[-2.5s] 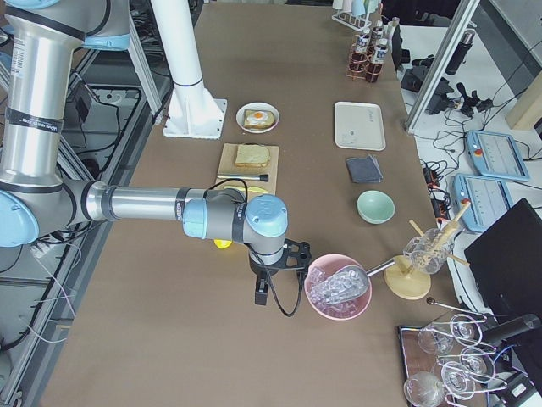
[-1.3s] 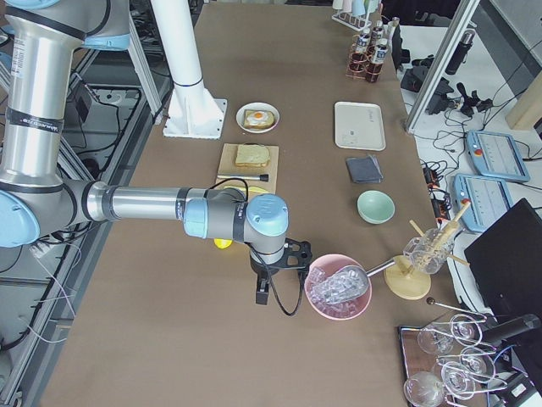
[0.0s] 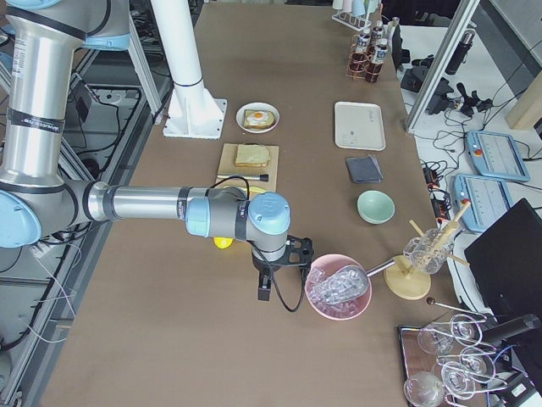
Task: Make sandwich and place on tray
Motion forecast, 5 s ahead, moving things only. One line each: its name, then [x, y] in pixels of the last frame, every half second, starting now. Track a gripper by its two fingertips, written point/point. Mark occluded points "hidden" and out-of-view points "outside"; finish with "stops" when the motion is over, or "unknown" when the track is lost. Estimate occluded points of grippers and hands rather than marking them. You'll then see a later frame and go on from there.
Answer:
robot's left gripper: outside/[299, 2] outside/[306, 1] outside/[316, 1] [327, 9]/[322, 15] [319, 33]/[317, 39] [307, 56]/[307, 61] [296, 67]/[296, 71] stops
robot's right gripper: [269, 265]/[266, 295] [286, 242]/[286, 272] [305, 216]/[314, 244] [312, 192]/[321, 217] [313, 167]/[316, 190] [294, 147]/[293, 169] [267, 146]/[264, 166] [250, 147]/[246, 163] [244, 156]/[242, 168] [243, 158]/[242, 169] [242, 160]/[242, 162]

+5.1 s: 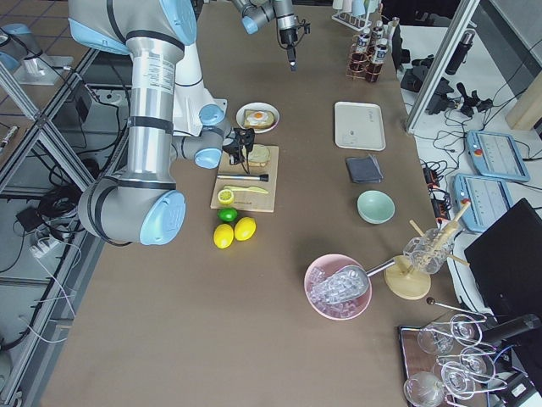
plain bread slice: [252, 155] [259, 144] [261, 133] [259, 120] [258, 113] stops
robot's left gripper: [294, 67]/[294, 71] [294, 67]/[293, 71] [294, 67]/[293, 71] [294, 68]/[293, 71] [294, 68]/[294, 71] [294, 68]/[293, 72] [294, 68]/[293, 72] [294, 69]/[293, 72] [292, 70]/[291, 73] [284, 77]/[283, 81] [268, 88]/[267, 93]
robot's right gripper: [242, 159]/[242, 161] [247, 147]/[246, 149] [251, 133]/[251, 134] [248, 116]/[248, 117] [245, 112]/[245, 113] [249, 111]/[249, 112] [251, 115]/[251, 116] [251, 117]/[251, 120] [266, 113]/[264, 129] [293, 126]/[292, 143] [310, 149]/[313, 167]

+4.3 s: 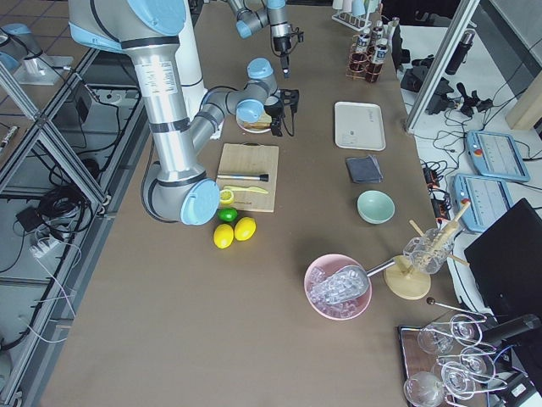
plain bread slice: [260, 114] [260, 114] [260, 114] [260, 114] [259, 114] [276, 113] [297, 111] [317, 110] [350, 109] [361, 112] [362, 116]
round white plate: [257, 118] [257, 118] [257, 118] [257, 118] [257, 118] [275, 116] [295, 115] [316, 113] [347, 112] [359, 114] [360, 119]
bread slice with fried egg: [258, 119] hidden hidden hidden hidden hidden hidden [319, 114] [349, 114] [361, 117] [361, 121]
robot's left gripper: [287, 74]/[286, 78] [274, 84]/[273, 88] [258, 95]/[257, 100] [255, 100]/[255, 104] [257, 103]/[256, 106] [261, 105]/[260, 106] [279, 102]/[279, 102] [312, 99]/[312, 99] [345, 97]/[345, 97] [361, 97]/[361, 97] [360, 99]/[361, 102]
robot's right gripper: [283, 119]/[281, 136] [306, 141]/[307, 158] [311, 166]/[315, 185] [311, 175]/[316, 195] [311, 176]/[316, 196] [311, 177]/[316, 197] [309, 186]/[313, 207] [304, 192]/[307, 212] [302, 192]/[304, 214] [303, 195]/[305, 217] [303, 197]/[304, 219]

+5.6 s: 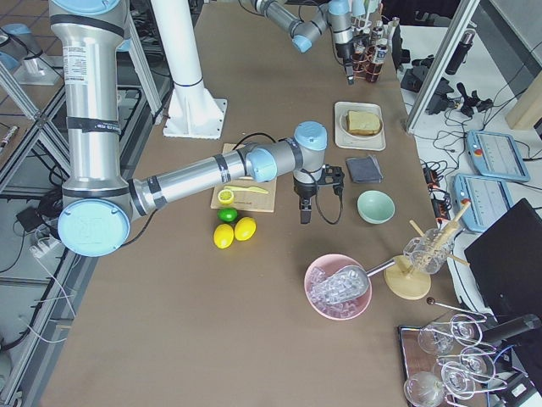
robot's left gripper: [350, 78]/[352, 85] [325, 46]/[324, 51] [319, 10]/[314, 16] outside outside outside outside outside stops
robot's right gripper: [303, 200]/[303, 222] [300, 208]/[300, 230] [290, 233]/[292, 259] [282, 244]/[284, 271] [281, 246]/[283, 273] stops

